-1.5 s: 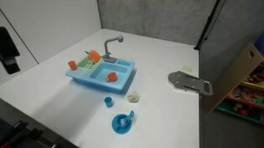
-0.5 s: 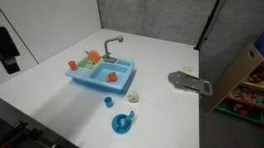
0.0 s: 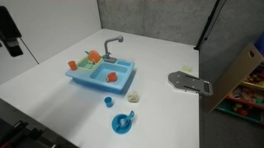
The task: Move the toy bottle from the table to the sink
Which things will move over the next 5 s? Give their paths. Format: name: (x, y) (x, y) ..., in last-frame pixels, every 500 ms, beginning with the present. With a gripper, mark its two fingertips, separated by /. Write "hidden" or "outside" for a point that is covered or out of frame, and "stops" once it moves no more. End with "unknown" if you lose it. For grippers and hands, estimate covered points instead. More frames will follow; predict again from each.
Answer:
gripper: (16, 57)/outside (27, 34)/(12, 29) (48, 26)/(34, 21) (70, 34)/(58, 28) (88, 44)/(76, 39) (100, 53)/(88, 49) (100, 52)/(89, 48) (106, 57)/(97, 52) (121, 72)/(114, 64) (128, 83)/(124, 73) (132, 88)/(132, 77)

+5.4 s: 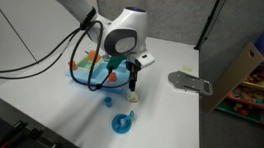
cream toy bottle: (133, 97) (133, 97) (133, 97) (133, 97) (133, 97) (133, 97) (134, 89) (130, 79) (128, 77) (127, 75) (123, 70)
gripper: (132, 90)/(134, 79) (132, 91)/(134, 79) (132, 96)/(134, 84) (135, 100)/(135, 88) (135, 101)/(135, 91) (136, 98)/(135, 94) (137, 90)/(136, 86) (133, 79)/(133, 75) (130, 76)/(130, 72) (130, 76)/(129, 72) (127, 70)/(126, 67)

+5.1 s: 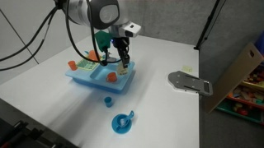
cream toy bottle: (122, 68) (112, 64) (102, 62) (96, 63) (95, 63) (91, 63) (85, 65) (81, 67) stops
gripper: (126, 68)/(124, 65) (116, 62)/(113, 59) (105, 59)/(102, 57) (99, 60)/(96, 58) (98, 61)/(96, 59) (95, 60)/(92, 58) (89, 62)/(86, 60) (84, 65)/(81, 63) stops

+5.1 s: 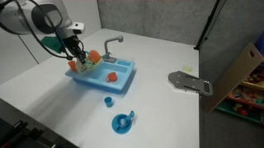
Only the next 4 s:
gripper: (84, 64)/(81, 62) (85, 66)/(82, 64) (86, 67)/(82, 64) (88, 65)/(79, 60) (87, 59)/(78, 55) (86, 54)/(76, 49) (87, 49)/(75, 45) (81, 41)/(68, 36) (61, 25)/(47, 22)

